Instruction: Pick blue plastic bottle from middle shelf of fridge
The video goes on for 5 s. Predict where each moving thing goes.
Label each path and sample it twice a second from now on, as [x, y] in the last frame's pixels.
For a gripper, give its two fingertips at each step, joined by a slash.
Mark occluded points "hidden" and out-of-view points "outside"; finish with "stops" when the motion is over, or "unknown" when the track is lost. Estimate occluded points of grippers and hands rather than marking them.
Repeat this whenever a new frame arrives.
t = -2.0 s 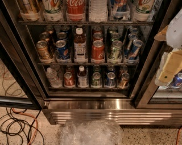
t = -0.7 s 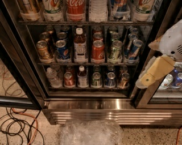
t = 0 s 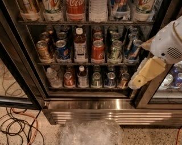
robot gripper: [131, 86]/[142, 45] [116, 84]/[127, 41] [111, 82]/[123, 40] [106, 80]/[121, 40] [94, 75]/[116, 44] [91, 71]/[114, 44] [87, 71]/[112, 46] [80, 71]/[106, 49] [77, 71]/[103, 50] [77, 71]/[102, 50] [76, 70]/[102, 50]

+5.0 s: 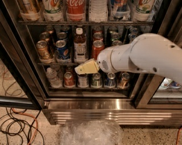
robot gripper: [76, 70]/[102, 50] [74, 71]/[101, 53] [76, 70]/[104, 52] [76, 69]/[102, 53] [72, 69]/[96, 54] [68, 70]/[92, 56] [65, 72]/[89, 57] [66, 67]/[91, 52] [67, 66]/[92, 50] [68, 65]/[92, 50] [67, 63]/[91, 50]

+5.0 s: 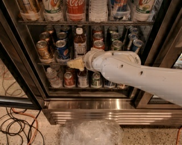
robot gripper: [67, 63]/[91, 50] [67, 62]/[91, 49] [66, 59]/[89, 48] [64, 58]/[87, 47] [65, 57]/[87, 46] [68, 54]/[86, 46] [71, 52]/[85, 46] stops

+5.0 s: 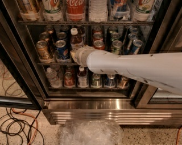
iced tea bottle with white cap: [77, 45] [76, 43] [76, 43] [76, 44] [75, 46] [75, 43] [75, 42] [75, 42] [77, 40] [81, 37] [88, 35]
robot gripper: [71, 52]/[85, 46] [69, 50]/[84, 43] [69, 50]/[84, 43] [69, 50]/[84, 44] [69, 52]/[84, 45] [69, 50]/[84, 43] [68, 48]/[84, 42] [68, 48]/[84, 42] [70, 45]/[85, 39] [73, 42]/[89, 36] [78, 40]/[96, 33]

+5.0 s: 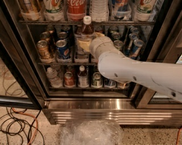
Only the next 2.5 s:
iced tea bottle with white cap: [88, 35] [91, 34] [92, 37] [97, 44] [103, 50] [106, 55]
robot gripper: [78, 40]/[96, 33] [81, 39]/[99, 32] [82, 43]/[101, 35] [87, 49]/[106, 42] [91, 56]/[112, 48] [95, 61]/[116, 52]

